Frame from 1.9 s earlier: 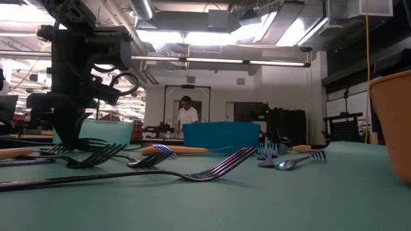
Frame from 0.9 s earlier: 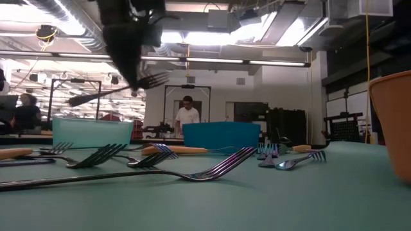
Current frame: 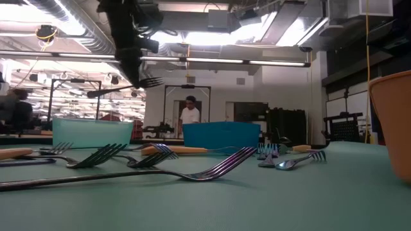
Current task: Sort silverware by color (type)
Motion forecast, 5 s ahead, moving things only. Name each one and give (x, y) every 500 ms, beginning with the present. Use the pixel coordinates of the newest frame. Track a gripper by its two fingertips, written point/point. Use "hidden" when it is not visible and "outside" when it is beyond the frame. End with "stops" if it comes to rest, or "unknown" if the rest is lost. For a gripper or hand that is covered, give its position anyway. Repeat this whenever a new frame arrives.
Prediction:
black fork: (126, 88) (101, 101) (91, 116) (90, 121) hidden hidden hidden hidden hidden hidden hidden
robot's left gripper: (137, 89)/(137, 90) (114, 105)/(114, 105) (101, 123)/(101, 123) (103, 128)/(103, 128) (106, 127)/(105, 128) (106, 126)/(106, 128) (107, 127)/(107, 128) (112, 115)/(112, 116) (121, 99)/(122, 99) (131, 90)/(130, 90) (151, 87)/(150, 86)

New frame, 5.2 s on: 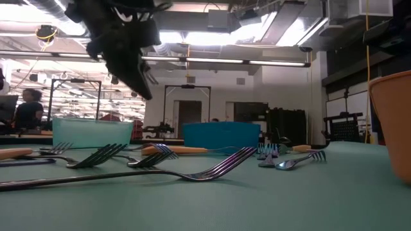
iridescent fork with ornate handle: (148, 150) (148, 150) (148, 150) (148, 150) (148, 150) (148, 150) (148, 150) (146, 150) (144, 150) (146, 139) (171, 108)
robot's left gripper: (150, 101)/(148, 100) (141, 136)/(138, 137) (134, 150)/(131, 151) (134, 151)/(131, 152) (134, 151)/(130, 152) (136, 151)/(133, 151) (140, 150)/(136, 151) (145, 149)/(137, 151) (139, 157)/(135, 158) (141, 147)/(141, 147) (194, 104)/(194, 104)
robot's right gripper: outside outside outside outside outside outside outside outside outside outside/(408, 60) (358, 3)/(346, 7)

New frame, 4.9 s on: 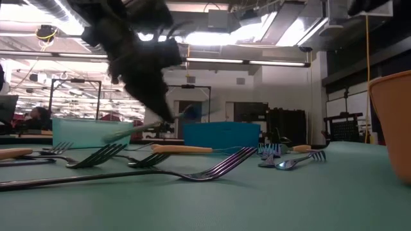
iridescent fork with ornate handle: (161, 123) (215, 49) (218, 23) (218, 19) (218, 16) (217, 15) (217, 16) (221, 19) (229, 26) (241, 35) (245, 88)
robot's left gripper: (175, 121)/(175, 121) (231, 30)/(231, 30) outside outside outside outside outside outside (231, 1)/outside (228, 29)/(231, 22) (227, 33)/(230, 26)
robot's right gripper: (366, 9)/(352, 13) outside outside outside outside/(221, 7) (219, 3)/(218, 9) (218, 6)/(218, 7) (219, 10)/(219, 10) (226, 19)/(226, 19) (240, 42)/(240, 42) (244, 92)/(244, 92)

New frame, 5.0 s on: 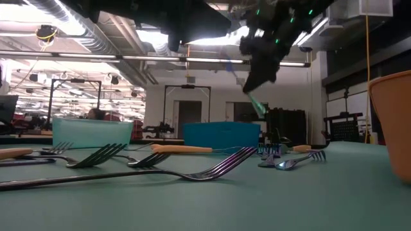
iridescent fork with ornate handle: (245, 88) (241, 100) (244, 111) (245, 114) (243, 114) (231, 113) (231, 117) (232, 122) (230, 130) hidden hidden
robot's left gripper: (227, 33)/(230, 26) (226, 36)/(230, 30) (226, 39)/(229, 33) (225, 39)/(229, 33) (225, 39)/(229, 33) (225, 39)/(229, 34) (225, 42)/(228, 37) stops
robot's right gripper: (244, 92)/(244, 92) (240, 101)/(240, 101) (255, 120)/(255, 120) (252, 117)/(252, 117) (248, 117)/(248, 117) (231, 116)/(231, 116) (230, 120)/(230, 120) (231, 122)/(231, 122) (229, 120)/(233, 124) (229, 120)/(233, 123) (248, 89)/(250, 93)

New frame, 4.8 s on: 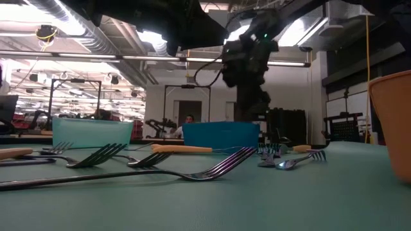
dark metal fork: (104, 148) (104, 148) (104, 148) (104, 148) (104, 148) (104, 148) (104, 148) (106, 145) (113, 128) (121, 112) (124, 95)
robot's left gripper: (225, 42)/(228, 37) (222, 43)/(226, 39) (211, 52)/(215, 48) (172, 88)/(175, 86) (128, 120)/(130, 120) (100, 148)/(101, 149) (110, 145)/(111, 147) (100, 154)/(101, 155) (100, 155)/(100, 155) (121, 131)/(121, 131) (127, 95)/(127, 95)
robot's right gripper: (239, 107)/(242, 111) (262, 50)/(263, 55) (291, 6)/(291, 10) (293, 39)/(293, 41) (287, 59)/(286, 61) stops

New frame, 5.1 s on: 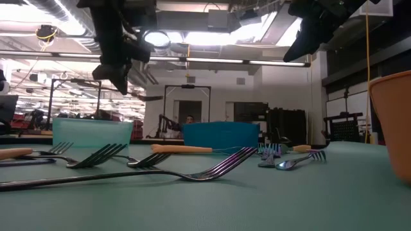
dark metal fork: (121, 92) (96, 94) (86, 103) (81, 113) hidden hidden hidden hidden hidden hidden hidden
robot's left gripper: (125, 94)/(125, 94) (100, 96)/(100, 97) (88, 107)/(88, 107) (85, 120)/(85, 120) (85, 123)/(83, 124) (88, 122)/(85, 124) (87, 122)/(86, 123) (106, 103)/(106, 104) (137, 93)/(137, 94) (163, 77)/(163, 77) (163, 74)/(163, 74)
robot's right gripper: (285, 59)/(284, 61) (285, 59)/(284, 61) (285, 59)/(284, 61) (285, 59)/(284, 61) (285, 59)/(284, 61) (285, 59)/(284, 61) (286, 59)/(285, 62) (286, 60)/(284, 62) (290, 72)/(288, 72) (291, 90)/(289, 90) (291, 120)/(288, 121)

